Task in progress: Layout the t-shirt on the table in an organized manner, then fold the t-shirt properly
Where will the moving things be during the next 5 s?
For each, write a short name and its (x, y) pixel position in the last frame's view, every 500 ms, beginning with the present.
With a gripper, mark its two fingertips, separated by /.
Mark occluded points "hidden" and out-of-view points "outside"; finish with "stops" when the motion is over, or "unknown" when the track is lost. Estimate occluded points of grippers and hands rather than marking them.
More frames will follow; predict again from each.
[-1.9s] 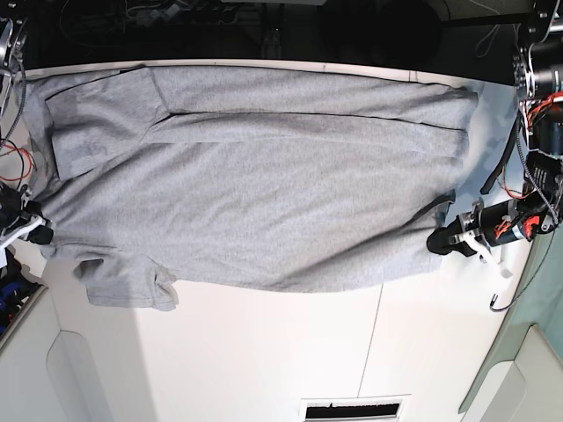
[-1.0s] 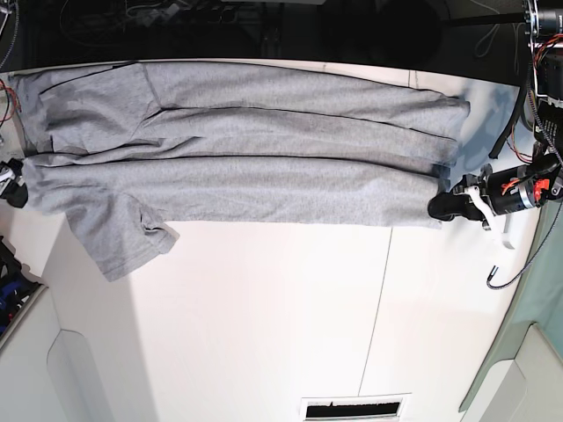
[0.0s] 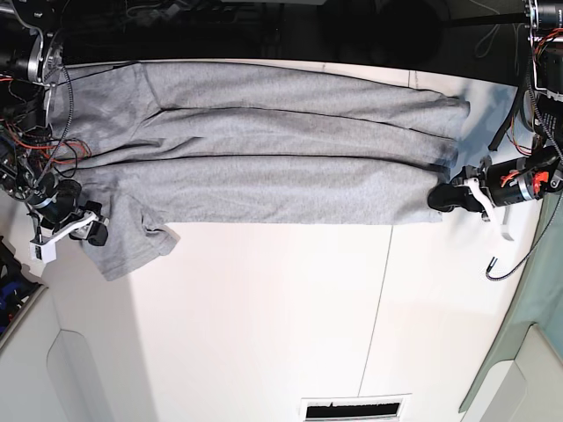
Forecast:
grey t-shirt: (232, 150) (232, 149) (236, 134) (238, 122) (238, 121) (238, 118) (238, 117) (238, 116) (236, 116) (213, 115) (185, 115)
robot's left gripper: (429, 202)/(428, 202) (429, 196)/(428, 196) (450, 183)/(449, 183) (455, 134)/(451, 131) (478, 170)/(460, 163) (474, 155)/(453, 148) (473, 143)/(449, 138) (451, 137)/(428, 132) (437, 130)/(435, 129) (391, 150)/(388, 147) (248, 146)/(245, 143)
robot's right gripper: (107, 243)/(90, 238) (98, 240)/(98, 240) (55, 223)/(54, 223) (64, 145)/(63, 145) (81, 144)/(62, 144) (56, 182)/(51, 182) (62, 148)/(62, 148) (63, 152)/(63, 152) (63, 159)/(63, 158) (62, 163)/(62, 163) (61, 164)/(61, 164)

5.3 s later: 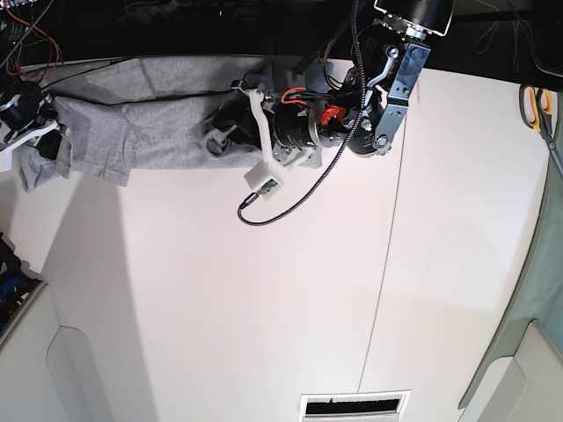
grey t-shirt: (172, 116) (171, 116) (168, 118) (166, 125) (169, 142) (163, 162) (138, 167) (129, 188) (154, 191) (178, 195) (186, 197)
robot's left gripper: (225, 135)/(213, 123) (200, 164)/(181, 137) (266, 108)/(248, 81) (281, 125)/(261, 102) (291, 153)/(271, 133) (302, 202)/(282, 185) (283, 223)/(263, 201) (297, 180)/(277, 163) (271, 171)/(251, 156) (277, 173)/(256, 159) (301, 173)/(281, 162)
robot's right gripper: (61, 164)/(61, 164) (61, 166)/(61, 166) (10, 205)/(10, 205) (20, 158)/outside (73, 150)/(53, 144) (70, 148)/(68, 147) (8, 160)/(6, 159) (31, 226)/(29, 226) (170, 234)/(167, 235) (273, 210)/(247, 228) (176, 282)/(176, 282)

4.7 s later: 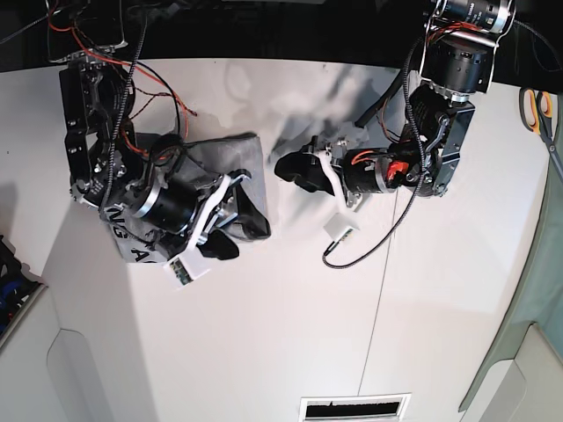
grey t-shirt: (188, 197) (184, 197) (182, 196) (182, 195) (185, 194) (194, 192) (202, 189) (233, 183) (257, 178) stops
robot's left gripper: (295, 178)/(275, 166) (300, 166)/(280, 156) (299, 163)/(279, 154) (300, 162)/(283, 153) (238, 152)/(236, 150) (199, 134)/(197, 132) (269, 178)/(267, 177) (283, 222)/(280, 221) (328, 243)/(325, 242) (394, 146)/(392, 144) outside
robot's right gripper: (268, 234)/(241, 252) (171, 255)/(170, 255) (240, 237)/(240, 237) (286, 268)/(286, 268) (143, 326)/(143, 326) (178, 258)/(178, 258) (154, 229)/(154, 229) (212, 178)/(212, 178) (209, 189)/(209, 189) (115, 137)/(115, 137) (123, 13)/(123, 13)

